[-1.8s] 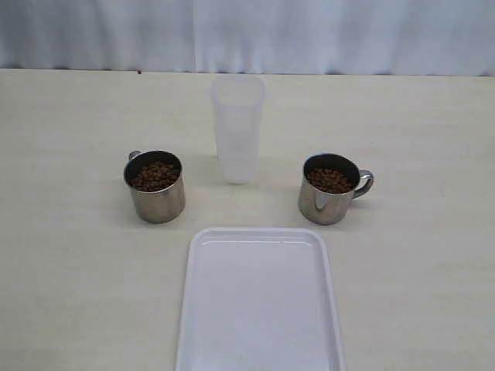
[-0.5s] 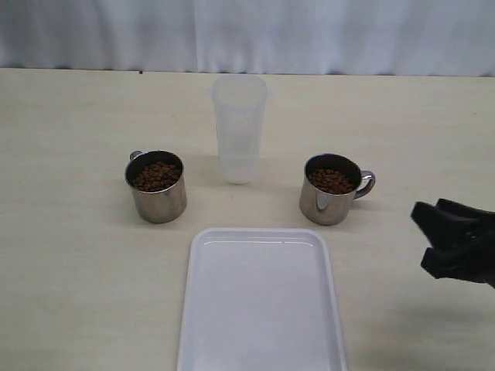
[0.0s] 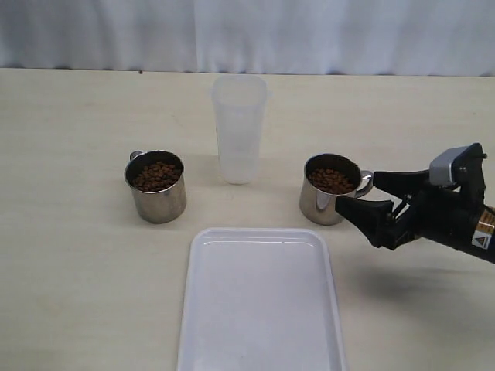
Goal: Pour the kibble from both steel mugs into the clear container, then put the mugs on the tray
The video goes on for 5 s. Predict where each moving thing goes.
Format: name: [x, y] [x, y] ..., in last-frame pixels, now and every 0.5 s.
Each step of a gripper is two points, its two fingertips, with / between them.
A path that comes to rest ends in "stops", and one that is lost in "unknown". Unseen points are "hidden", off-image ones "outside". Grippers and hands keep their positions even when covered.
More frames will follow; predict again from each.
steel mug: [330, 189] [330, 189] [330, 189] [330, 186] [329, 184] [362, 147] [415, 137] [407, 111] [362, 140] [323, 81] [295, 45]
robot's right gripper: [341, 184]/[369, 167] [340, 171]/[367, 154] [331, 195]/[355, 173] [325, 195]/[347, 171] [302, 185]/[325, 159] [324, 148]/[350, 132] [391, 123]/[434, 118] [375, 96]/[409, 96] [328, 145]/[365, 124] [288, 67]/[323, 37] [270, 58]/[295, 17]

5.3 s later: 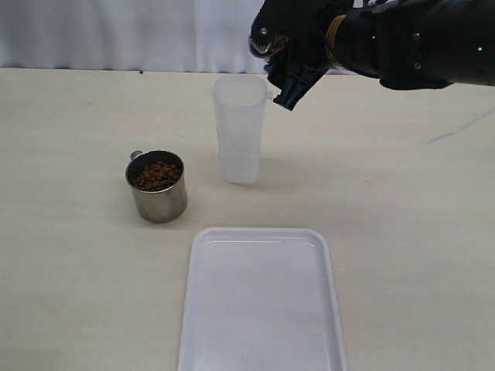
steel mug: [288, 42] [283, 39] [281, 39] [278, 40] [275, 40] [273, 31] [272, 29] [268, 28] [260, 33] [258, 31] [256, 31]
robot's right gripper: [264, 56]/[286, 14] [263, 57]/[280, 14] [259, 51]/[274, 6] [260, 66]/[268, 21] [262, 59]/[264, 13] [262, 49]/[261, 2] [264, 49]/[259, 2] [264, 47]/[254, 2] [258, 50]/[241, 8] [260, 49]/[239, 10] [257, 49]/[233, 11]

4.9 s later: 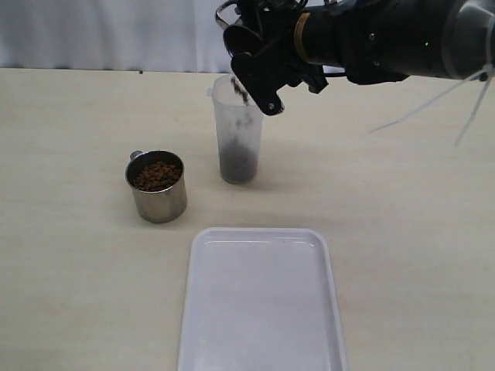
steel mug: [258, 31] [247, 31] [239, 31] [233, 32] [234, 31] [320, 30] [337, 128] [336, 156] stops
robot's right gripper: [260, 48]/[237, 10] [254, 49]/[227, 13] [249, 44]/[216, 15] [249, 43]/[211, 21] [252, 47]/[214, 25] [312, 21]/outside [311, 132]/[329, 106] [306, 151]/[325, 124] [425, 100]/[457, 95] outside outside

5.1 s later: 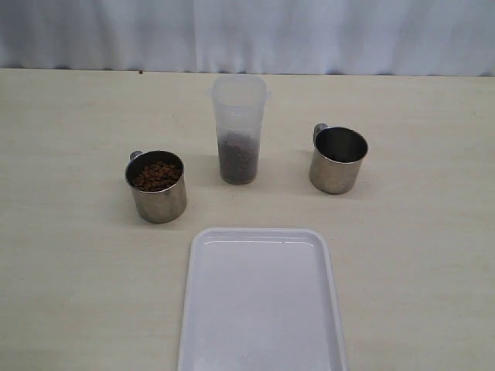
robot's left gripper: outside outside outside outside outside outside outside outside [101, 223]/[102, 223] [127, 184]/[156, 213] [147, 177]/[172, 205]

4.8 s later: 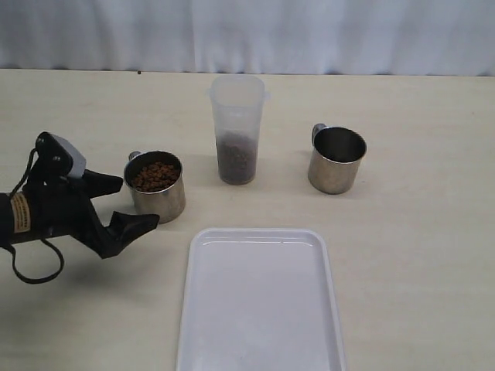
steel mug: [156, 186] [156, 186] [152, 182] [144, 173] [122, 131] [157, 80] [187, 40] [200, 45] [203, 44] [206, 44] [207, 33]
robot's left gripper: [140, 182]/[167, 211] [159, 167]/[182, 195] [173, 163]/[194, 189] [175, 165]/[192, 188] [120, 117]/[149, 137] [162, 69]/[195, 98] [188, 14]/[221, 51] [202, 9]/[225, 53] outside/[228, 44] outside/[220, 47] outside/[225, 35]

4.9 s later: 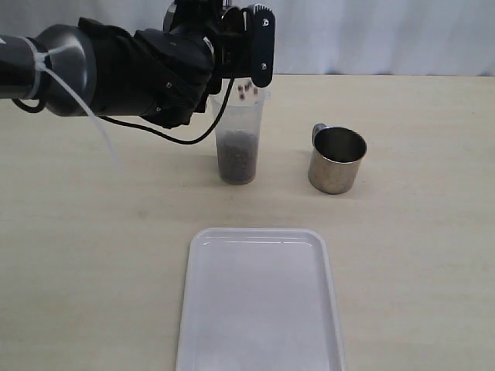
steel mug: [207, 34] [203, 29] [206, 27] [211, 26] [214, 27] [217, 27] [220, 28] [230, 28] [217, 29] [217, 42] [212, 55]
robot's left gripper: outside/[226, 38] outside/[219, 33] outside/[222, 35] outside/[220, 34] outside/[228, 34] outside/[226, 30] outside/[225, 26] outside/[236, 26] outside/[215, 29] [254, 15]/[215, 45] [237, 4]/[223, 58]

